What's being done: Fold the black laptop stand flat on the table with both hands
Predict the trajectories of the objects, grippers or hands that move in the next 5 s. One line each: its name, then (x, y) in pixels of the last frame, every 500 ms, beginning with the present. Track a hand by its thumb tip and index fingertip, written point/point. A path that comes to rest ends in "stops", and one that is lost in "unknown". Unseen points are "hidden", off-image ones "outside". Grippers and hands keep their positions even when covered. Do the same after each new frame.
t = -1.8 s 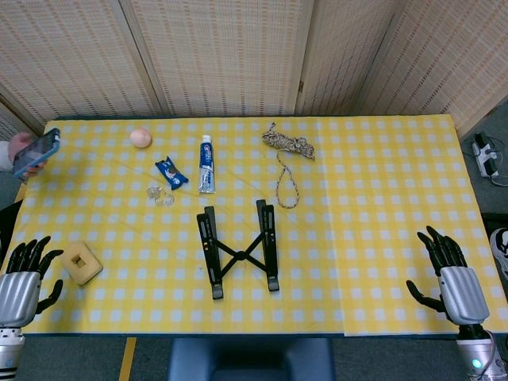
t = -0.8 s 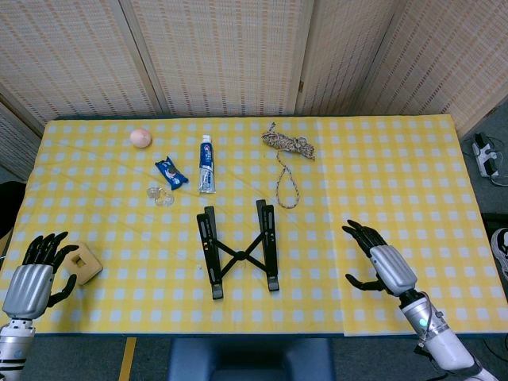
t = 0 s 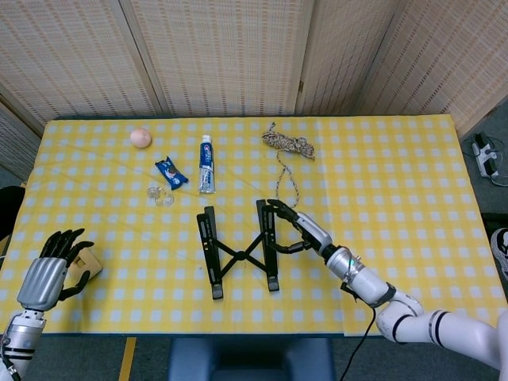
black laptop stand: (239, 249) (233, 255) (232, 266) (233, 268) (234, 268) (235, 268) (233, 271) stops
left robot hand: (88, 271)/(94, 244) (105, 277)/(109, 244) (120, 289)/(129, 255) (123, 293)/(132, 260) (125, 294)/(134, 262) (126, 294)/(135, 262) (139, 297)/(150, 266) (161, 302)/(172, 272) (176, 300)/(185, 278) (184, 295)/(190, 282) (190, 294)/(195, 285)
right robot hand: (268, 244)/(266, 206) (258, 264)/(242, 230) (271, 311)/(246, 275) (272, 317)/(247, 282) (271, 313)/(247, 282) (271, 307)/(248, 282) (270, 310)/(246, 282) (272, 313)/(246, 278) (281, 305)/(257, 270) (285, 301)/(261, 266) (287, 300)/(263, 265)

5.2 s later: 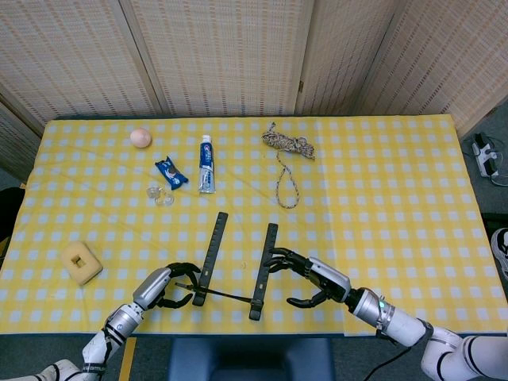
black laptop stand: (231, 275) (231, 275) (231, 275) (231, 275) (231, 275) (233, 271) (237, 264) stops
left robot hand: (192, 294)/(196, 287) (194, 294)/(197, 289) (194, 293)/(196, 291) (193, 295)/(197, 286) (190, 298)/(200, 273) (180, 295)/(189, 261) (178, 286)/(187, 256) (171, 260)/(184, 233) (183, 253)/(202, 217) (197, 252)/(214, 216) (204, 253)/(219, 217)
right robot hand: (287, 299)/(264, 265) (289, 300)/(265, 265) (291, 301)/(267, 266) (284, 306)/(261, 268) (268, 317)/(245, 272) (264, 295)/(237, 245) (268, 240)/(271, 186) (285, 263)/(274, 214) (298, 283)/(275, 244) (292, 278)/(272, 252) (280, 279)/(262, 255)

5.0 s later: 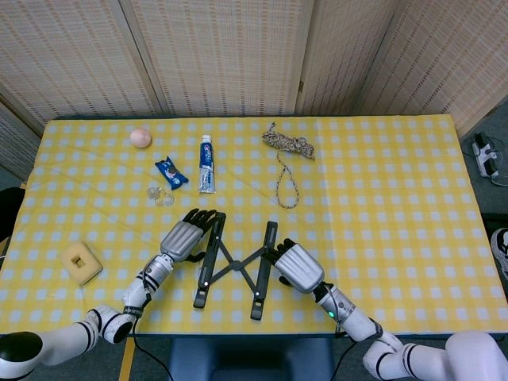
left robot hand: (204, 253)/(219, 217) (205, 253)/(219, 218) (206, 252)/(220, 219) (207, 253)/(219, 221) (209, 255)/(221, 224) (213, 258)/(224, 227) (212, 263)/(224, 226) (196, 260)/(207, 215) (182, 255)/(190, 210) (177, 254)/(183, 209) (176, 254)/(181, 209)
right robot hand: (280, 279)/(262, 255) (275, 280)/(256, 259) (268, 278)/(250, 261) (261, 277)/(244, 262) (255, 278)/(238, 264) (250, 278)/(233, 264) (249, 277)/(229, 264) (246, 276)/(226, 263) (241, 276)/(219, 265) (242, 278)/(214, 266) (247, 278)/(217, 266)

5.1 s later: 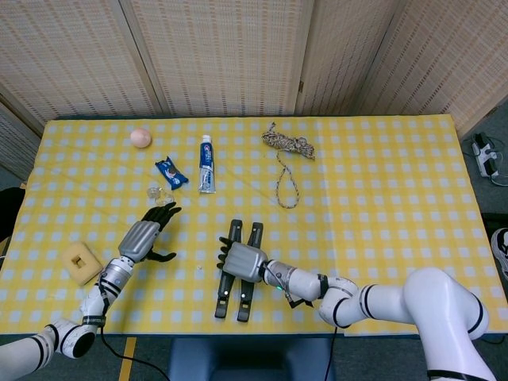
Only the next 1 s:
left robot hand: (175, 254)/(181, 209) (176, 253)/(182, 208) (159, 242)/(165, 197)
right robot hand: (248, 279)/(217, 266) (247, 277)/(217, 264) (244, 260)/(213, 239)

